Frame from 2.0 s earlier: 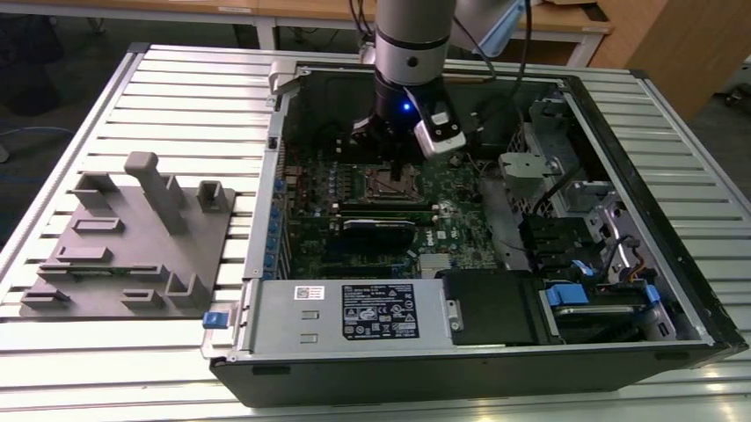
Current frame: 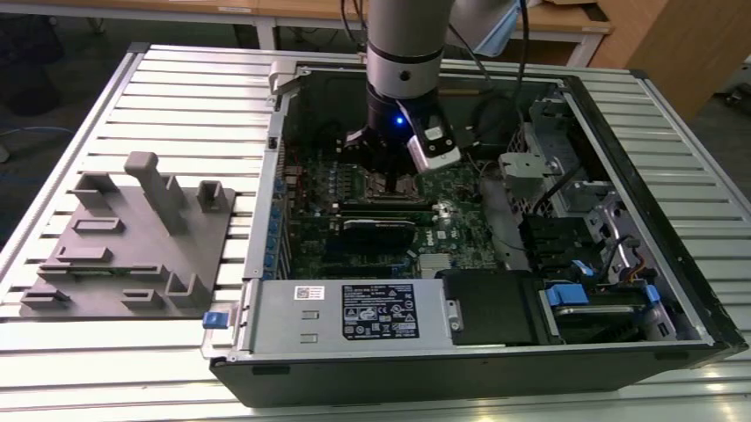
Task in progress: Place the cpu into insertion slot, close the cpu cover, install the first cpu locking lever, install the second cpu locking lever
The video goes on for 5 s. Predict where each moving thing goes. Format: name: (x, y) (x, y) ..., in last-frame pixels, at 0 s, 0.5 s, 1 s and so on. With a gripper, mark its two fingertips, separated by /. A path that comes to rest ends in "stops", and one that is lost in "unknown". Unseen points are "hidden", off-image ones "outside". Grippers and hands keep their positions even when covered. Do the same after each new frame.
gripper: (391, 193)/(390, 193) (386, 195)/(386, 195) (385, 197)/(385, 197) (384, 198)/(384, 198) (381, 198)/(381, 198) (377, 200)/(377, 200) (375, 201)/(375, 201) stops

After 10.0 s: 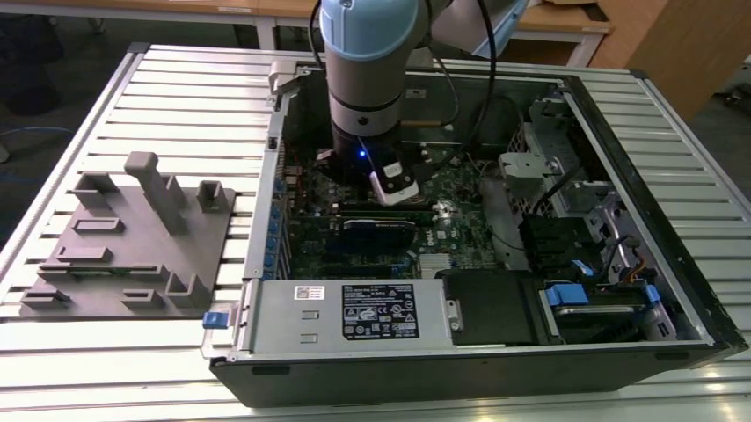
gripper: (365, 200)/(365, 200) (365, 200)/(365, 200) (364, 201)/(364, 201) (364, 202)/(363, 202) (363, 202)/(363, 202) (364, 199)/(364, 199) (364, 195)/(364, 195) (364, 195)/(364, 195) (366, 192)/(366, 192) (372, 191)/(372, 191) (380, 190)/(379, 190)

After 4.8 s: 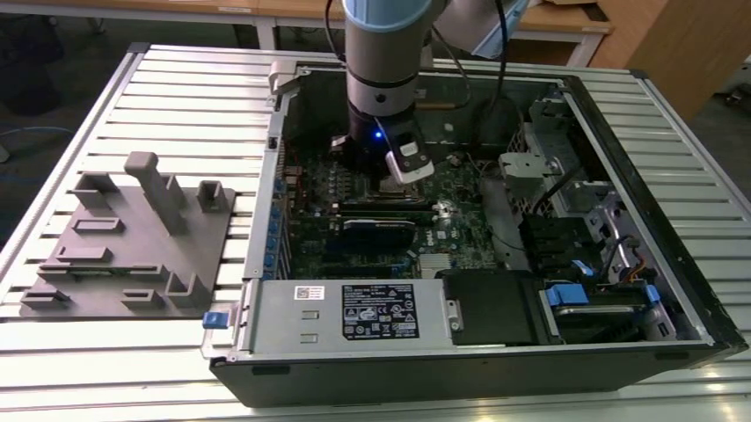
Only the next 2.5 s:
gripper: (377, 190)/(377, 190) (382, 188)/(382, 188) (389, 187)/(389, 187) stops

